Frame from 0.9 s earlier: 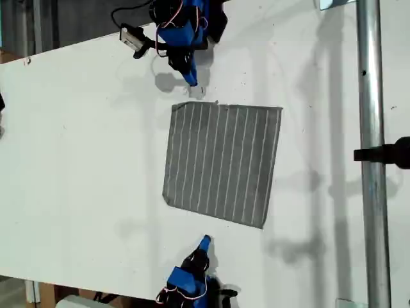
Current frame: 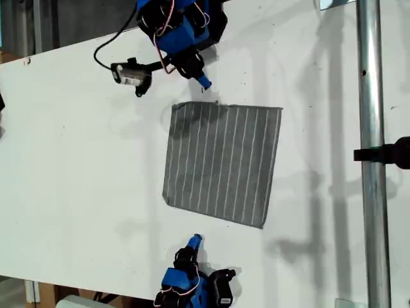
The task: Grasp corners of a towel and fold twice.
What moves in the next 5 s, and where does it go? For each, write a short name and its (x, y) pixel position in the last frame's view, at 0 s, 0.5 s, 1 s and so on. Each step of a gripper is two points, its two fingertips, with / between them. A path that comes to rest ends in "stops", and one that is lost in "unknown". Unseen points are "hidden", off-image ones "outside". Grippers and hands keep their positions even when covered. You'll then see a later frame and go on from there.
grey striped towel: (222, 162) (222, 162) (222, 162) (221, 162) (221, 162) (221, 162) (220, 161) (218, 163) (205, 161) (186, 158) (181, 156)
robot's left gripper: (199, 233)/(199, 233) (200, 233)/(200, 234) (201, 234)/(201, 235) (198, 233)/(198, 233) (225, 222)/(225, 222) (244, 220)/(226, 229) (250, 216)/(239, 224) (248, 217)/(248, 217) (217, 212)/(216, 212) (173, 202)/(173, 203) (178, 200)/(176, 201)
robot's right gripper: (206, 85)/(206, 85) (242, 99)/(259, 114) (253, 107)/(266, 119) (255, 117)/(255, 117) (253, 117)/(254, 117) (253, 117)/(253, 117) (253, 117)/(253, 117) (253, 118)/(253, 118) (223, 109)/(223, 110) (172, 104)/(172, 104) (186, 107)/(186, 107)

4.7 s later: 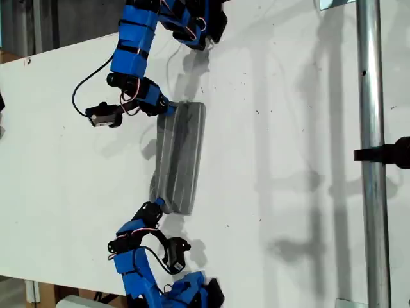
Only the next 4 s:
grey striped towel: (179, 157) (182, 156) (184, 155) (184, 155) (184, 155) (187, 149) (197, 131) (195, 148) (194, 150)
robot's left gripper: (165, 199)/(165, 200) (185, 202)/(179, 210) (176, 226)/(170, 236) (189, 237)/(186, 242) (195, 241)/(193, 244) (197, 242)/(195, 245) (197, 242)/(195, 244) (197, 241)/(195, 243) (197, 238)/(196, 239)
robot's right gripper: (169, 104)/(169, 104) (189, 104)/(189, 105) (186, 89)/(192, 110) (195, 77)/(190, 103) (194, 111)/(187, 131) (197, 104)/(197, 104) (193, 107)/(193, 107) (181, 153)/(178, 160) (166, 120)/(163, 124)

